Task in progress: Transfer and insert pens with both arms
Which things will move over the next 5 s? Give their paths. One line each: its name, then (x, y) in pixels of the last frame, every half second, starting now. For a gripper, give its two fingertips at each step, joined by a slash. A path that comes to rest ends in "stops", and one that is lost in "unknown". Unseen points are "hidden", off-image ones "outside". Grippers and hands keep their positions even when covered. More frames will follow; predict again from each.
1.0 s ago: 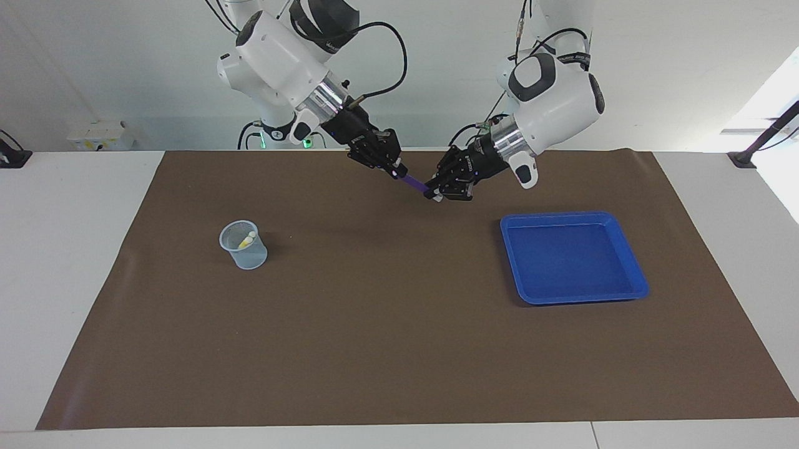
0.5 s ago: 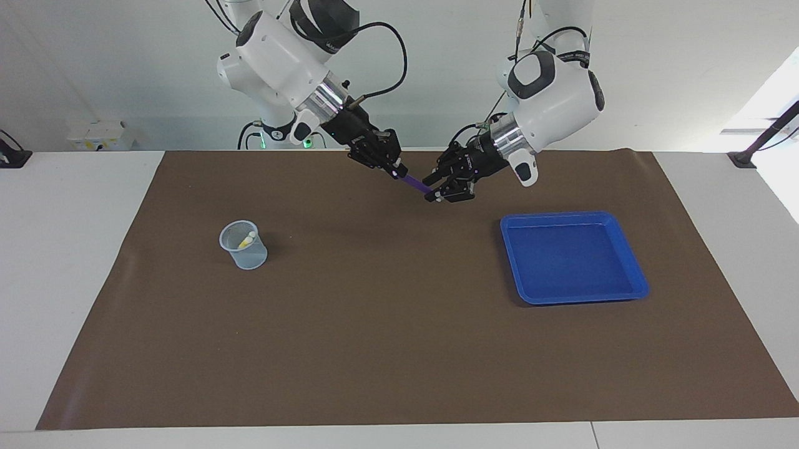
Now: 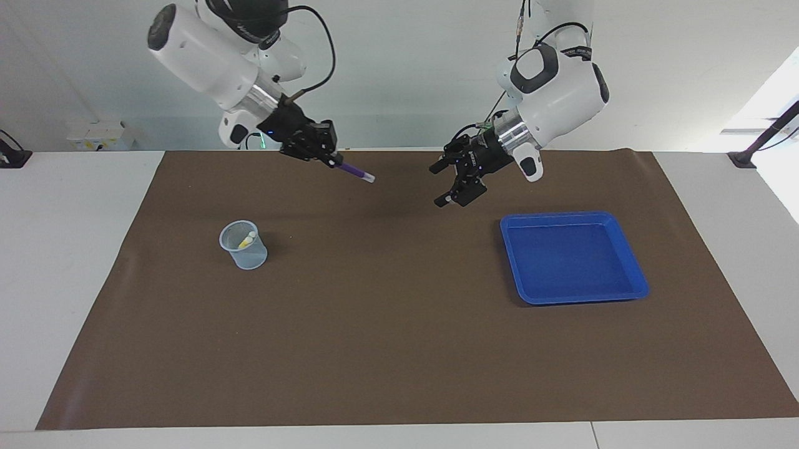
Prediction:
purple pen: (355, 172) (281, 179) (230, 198) (232, 218) (233, 225) (239, 231) (249, 231) (248, 230) stops
robot's left gripper: (437, 204)/(431, 174) (438, 205)/(432, 175) (444, 208)/(437, 178) (453, 212)/(452, 186) (491, 206)/(510, 190) (550, 192)/(584, 186) (568, 157)/(610, 162) (564, 167)/(605, 173) (571, 167)/(612, 170) (574, 167)/(616, 170) (578, 169)/(620, 170)
robot's right gripper: (336, 164)/(342, 162) (255, 172)/(260, 170) (216, 190)/(222, 187) (213, 211)/(219, 209) (217, 219)/(223, 216) (225, 226)/(230, 224) (225, 227)/(237, 222) (195, 219)/(228, 204) (152, 172)/(194, 160) (142, 159)/(185, 149) (157, 166)/(201, 164)

